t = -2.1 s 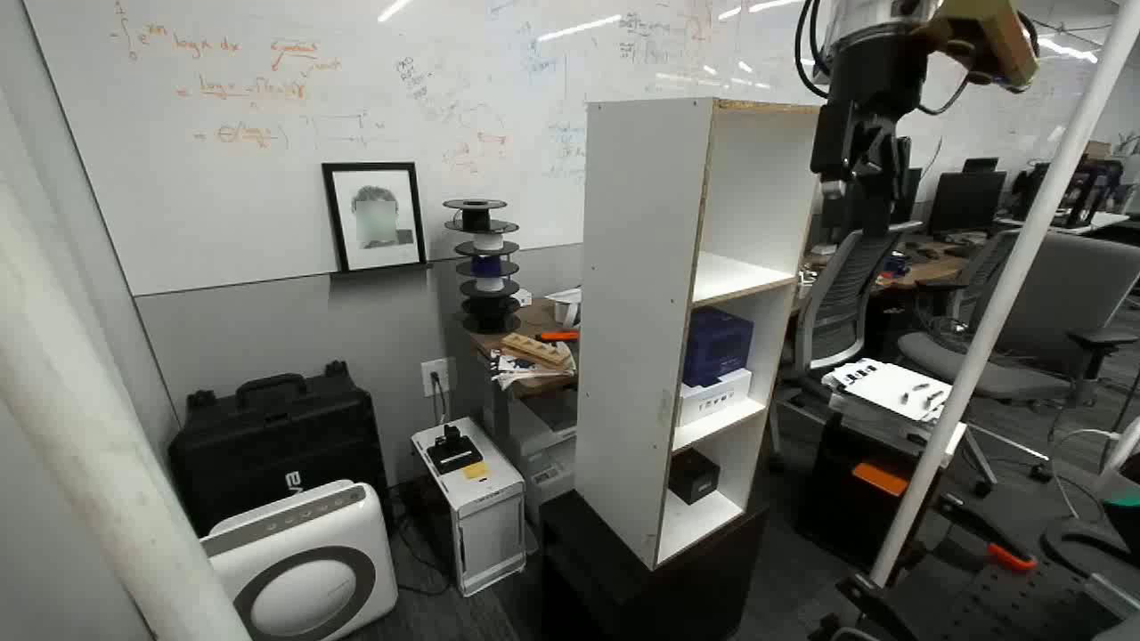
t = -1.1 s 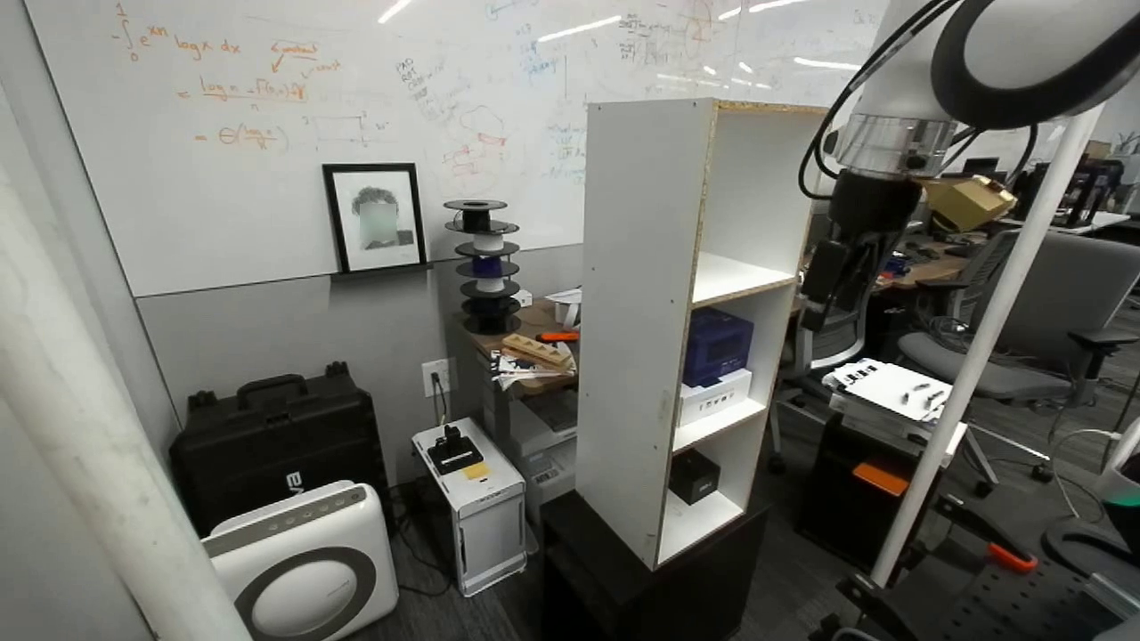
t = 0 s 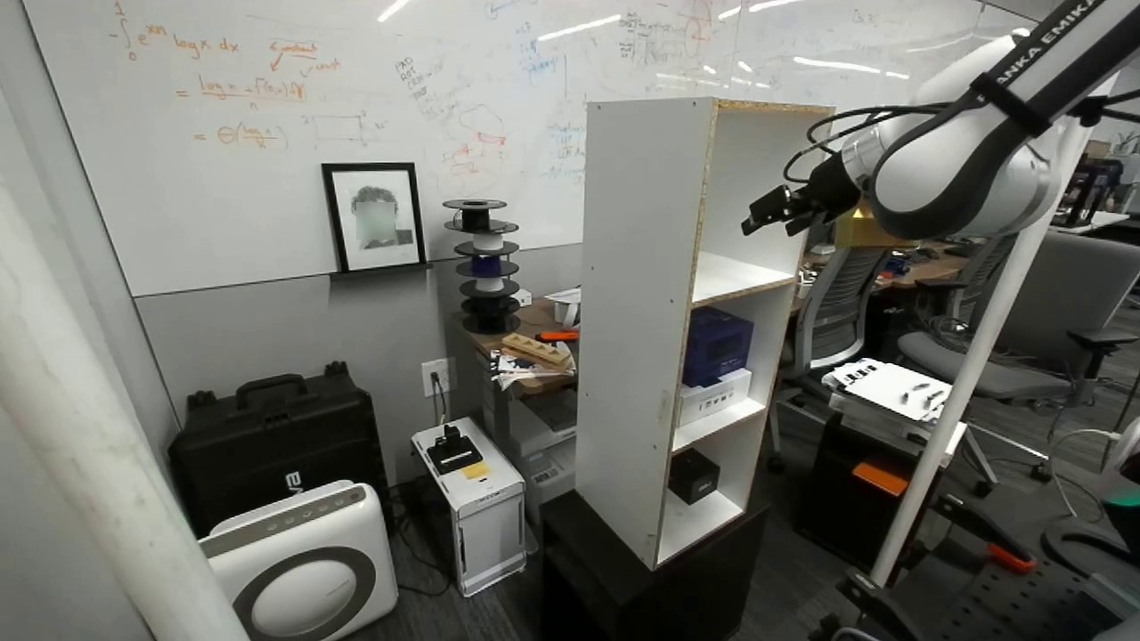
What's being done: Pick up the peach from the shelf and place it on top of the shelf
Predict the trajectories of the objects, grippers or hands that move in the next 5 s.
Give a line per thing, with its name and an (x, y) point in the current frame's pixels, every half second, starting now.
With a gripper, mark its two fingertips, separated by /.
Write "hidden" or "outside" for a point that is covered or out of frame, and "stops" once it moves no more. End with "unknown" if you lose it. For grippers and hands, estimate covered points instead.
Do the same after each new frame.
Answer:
gripper: (784, 232)/(743, 232) (763, 251)/(725, 244) (755, 269)/(721, 257) (723, 252)/(691, 237) (692, 251)/(662, 235) (690, 247)/(660, 232) (685, 255)/(654, 240) (679, 256)/(652, 243) (676, 254)/(653, 244) (681, 258)/(657, 247) (716, 271)/(691, 260)

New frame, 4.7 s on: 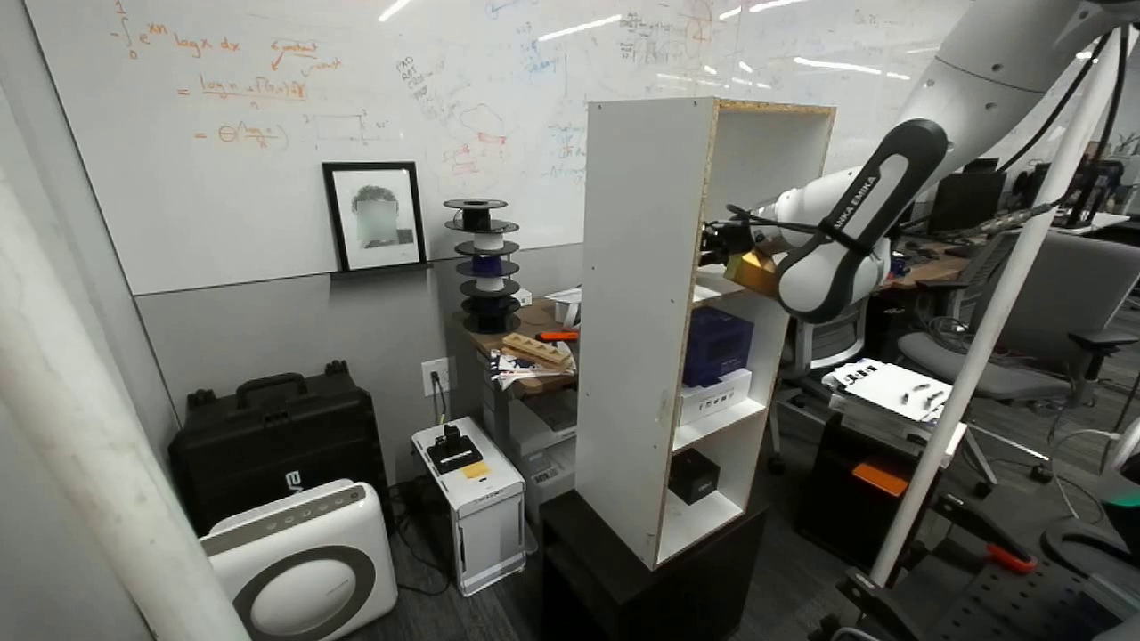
peach with green leaf: hidden hidden (761, 278) (793, 340) (828, 335) (804, 231) (780, 128) (760, 64) (753, 72) (735, 70) (725, 70)
gripper: (695, 263)/(670, 253) (738, 277)/(712, 266) (779, 285)/(751, 274) (815, 351)/(783, 339) (854, 346)/(823, 328) (854, 207)/(825, 173) (803, 94)/(783, 48) (771, 85)/(754, 40) (768, 101)/(748, 47) (762, 94)/(740, 37) (760, 80)/(739, 21)

